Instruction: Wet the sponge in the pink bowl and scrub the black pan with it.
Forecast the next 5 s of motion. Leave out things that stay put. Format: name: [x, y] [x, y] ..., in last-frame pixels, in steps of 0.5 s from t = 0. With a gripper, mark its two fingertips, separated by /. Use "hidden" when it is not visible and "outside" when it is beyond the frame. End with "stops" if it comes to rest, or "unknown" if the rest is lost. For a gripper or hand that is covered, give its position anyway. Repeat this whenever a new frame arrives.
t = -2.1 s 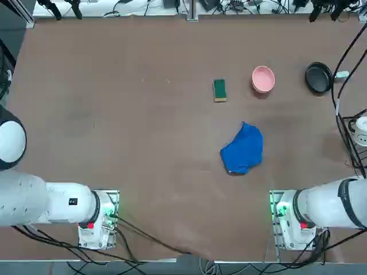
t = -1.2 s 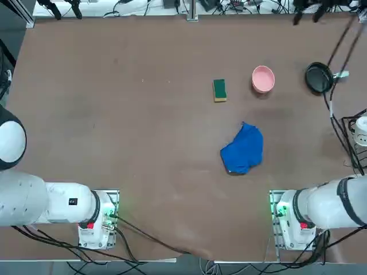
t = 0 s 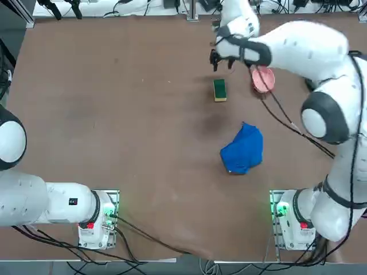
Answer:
green and yellow sponge: [220, 91] [220, 91] [220, 91] [220, 91] [219, 91] [218, 91] [218, 91] [220, 88] [239, 72] [251, 71] [259, 75]
right gripper: [215, 71]/[229, 69] [212, 84]/[227, 82] [213, 89]/[227, 88] [213, 91]/[227, 89] [213, 93]/[226, 91] [213, 95]/[225, 93] [214, 95]/[223, 94] [215, 92]/[225, 91] [235, 77]/[244, 75] [247, 76]/[255, 74] [255, 81]/[262, 78]

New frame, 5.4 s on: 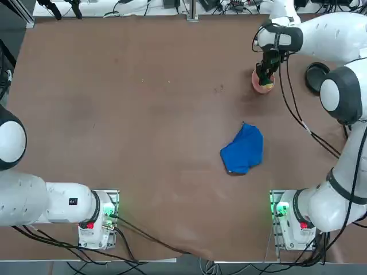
green and yellow sponge: [264, 78] [265, 79] [263, 81] [263, 82] [263, 82] [264, 81] [265, 79] [268, 75] [273, 70] [279, 65] [304, 63]
right gripper: [260, 84]/[268, 81] [261, 85]/[268, 82] [259, 87]/[267, 84] [259, 88]/[267, 85] [259, 88]/[267, 85] [260, 87]/[267, 84] [261, 85]/[268, 82] [264, 82]/[271, 78] [270, 76]/[277, 73] [276, 71]/[282, 67] [299, 67]/[307, 65]

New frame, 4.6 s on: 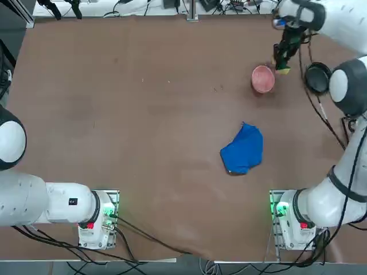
green and yellow sponge: [280, 64] [311, 62] [321, 69] [322, 74] [323, 76] [324, 79] [321, 77] [316, 77] [318, 78] [322, 80] [324, 81]
right gripper: [277, 69]/[284, 66] [306, 66]/[314, 64] [316, 72]/[323, 70] [318, 76]/[325, 74] [318, 79]/[326, 77] [319, 81]/[327, 80] [316, 80]/[323, 78] [311, 80]/[319, 78] [313, 81]/[321, 79] [317, 83]/[325, 81] [320, 84]/[327, 82]

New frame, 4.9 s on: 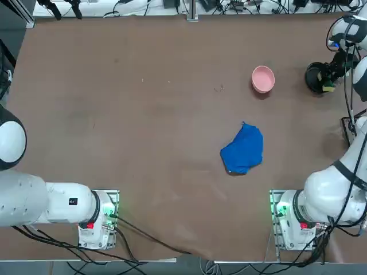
green and yellow sponge: [325, 82] [322, 79] [314, 77] [318, 79] [322, 81] [321, 80] [315, 77] [317, 81] [322, 84] [325, 81] [322, 74]
right gripper: [321, 84]/[328, 82] [318, 82]/[325, 80] [310, 80]/[317, 78] [314, 82]/[321, 80] [317, 83]/[325, 81] [316, 83]/[324, 81] [310, 80]/[318, 78] [313, 84]/[320, 82] [317, 86]/[325, 84] [320, 84]/[327, 81] [318, 77]/[325, 75]

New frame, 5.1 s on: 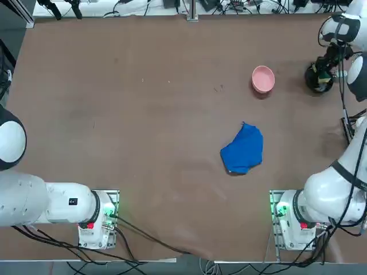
green and yellow sponge: [321, 73] [322, 66] [315, 53] [294, 46] [266, 51] [240, 63] [230, 72] [225, 78] [219, 85] [217, 88] [217, 88]
right gripper: [317, 76]/[324, 73] [317, 69]/[325, 66] [309, 57]/[317, 54] [288, 51]/[296, 47] [261, 56]/[269, 53] [236, 68]/[245, 66] [226, 76]/[235, 74] [220, 83]/[229, 81] [215, 89]/[224, 88] [211, 92]/[224, 90] [210, 87]/[224, 86]

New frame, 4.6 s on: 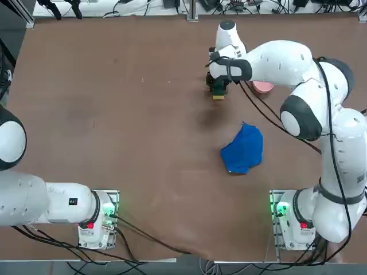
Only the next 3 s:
right gripper: [210, 92]/[225, 90] [210, 86]/[224, 84] [229, 55]/[245, 53] [254, 38]/[272, 37] [279, 22]/[299, 21] [296, 14]/[317, 13] [304, 14]/[326, 13]

